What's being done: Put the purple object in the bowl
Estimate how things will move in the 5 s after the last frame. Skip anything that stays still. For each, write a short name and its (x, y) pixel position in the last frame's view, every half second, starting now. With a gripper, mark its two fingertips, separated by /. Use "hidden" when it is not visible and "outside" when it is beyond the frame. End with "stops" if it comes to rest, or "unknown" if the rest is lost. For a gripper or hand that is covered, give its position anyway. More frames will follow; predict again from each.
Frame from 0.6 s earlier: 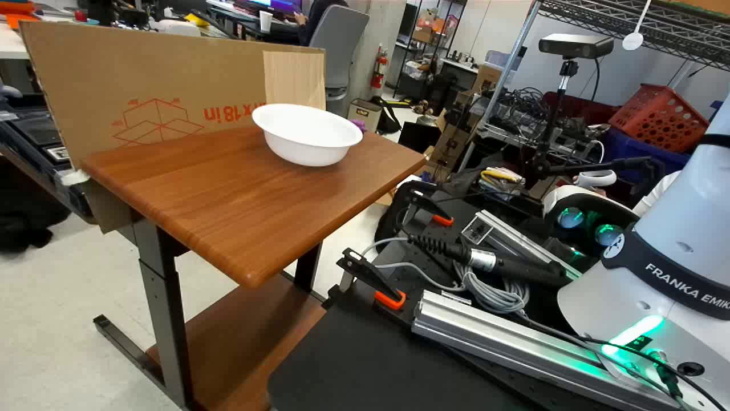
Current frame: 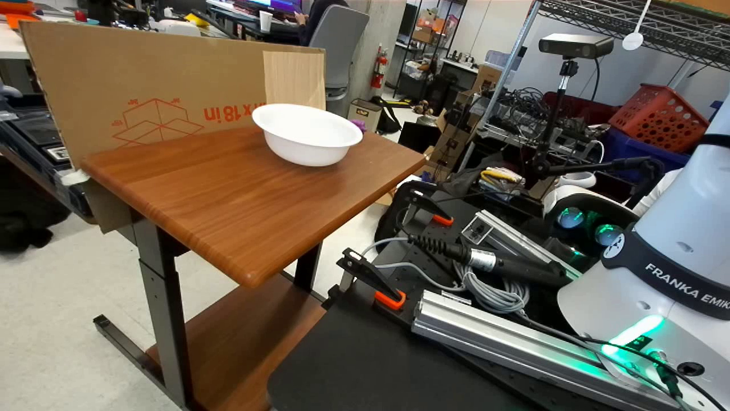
small purple toy: (356, 128) (356, 128) (356, 128) (356, 128) (356, 128) (356, 128) (356, 128) (341, 98) (316, 48) (313, 87) (310, 127)
gripper: outside outside (397, 45)/(369, 34) (378, 65)/(349, 59) (365, 93)/(336, 91) (366, 113)/(339, 115) (365, 128)/(345, 131) (349, 107)/(338, 107) (317, 46)/(304, 43) (307, 82)/(294, 81) (325, 118)/(311, 120)

